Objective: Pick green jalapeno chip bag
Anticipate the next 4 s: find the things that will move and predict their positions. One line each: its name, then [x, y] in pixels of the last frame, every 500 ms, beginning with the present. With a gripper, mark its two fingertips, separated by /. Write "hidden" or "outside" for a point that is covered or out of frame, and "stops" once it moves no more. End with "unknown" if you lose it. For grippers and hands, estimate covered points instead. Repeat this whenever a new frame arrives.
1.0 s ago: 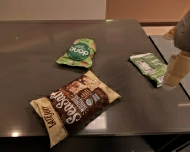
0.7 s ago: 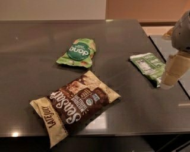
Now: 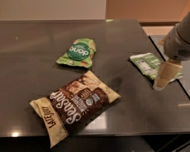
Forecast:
green jalapeno chip bag: [155, 68] [155, 68] [155, 68] [155, 68] [155, 68] [155, 68] [155, 69] [156, 63] [157, 56]
robot gripper: [158, 88]/[159, 44] [159, 90]/[159, 50] [161, 90]/[161, 54] [162, 91]/[163, 56] [162, 92]/[164, 59] [162, 89]/[162, 66] [162, 84]/[162, 71] [162, 76]/[162, 65] [162, 68]/[162, 60]

